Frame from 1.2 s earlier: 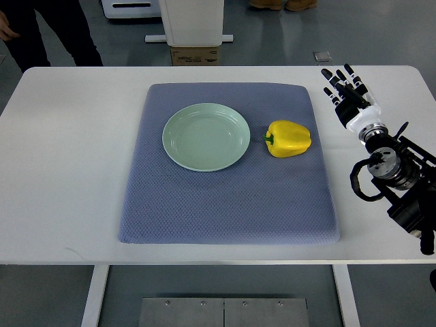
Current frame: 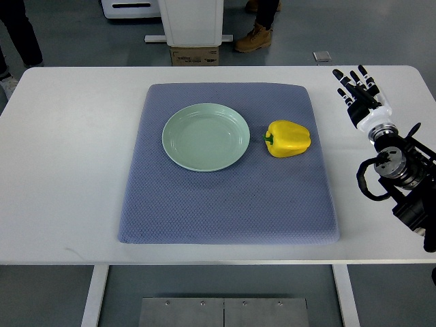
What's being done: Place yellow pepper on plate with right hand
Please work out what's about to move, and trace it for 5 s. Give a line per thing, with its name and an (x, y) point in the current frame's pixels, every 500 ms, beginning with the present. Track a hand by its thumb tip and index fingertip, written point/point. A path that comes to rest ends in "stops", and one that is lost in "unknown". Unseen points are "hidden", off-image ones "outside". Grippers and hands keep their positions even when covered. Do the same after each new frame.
yellow bell pepper: (288, 139) (288, 139) (288, 139) (288, 139) (288, 139) (287, 139) (275, 131) (241, 125) (208, 135) (208, 139) (208, 141)
right robot hand: (365, 91)/(335, 71) (326, 108)/(303, 72) (286, 125)/(270, 73) (277, 141)/(261, 84) (287, 157)/(266, 102) (285, 159)/(265, 114) (269, 147)/(255, 114) (235, 142)/(220, 108) (204, 148)/(189, 110) (202, 138)/(192, 82) (216, 104)/(229, 52)

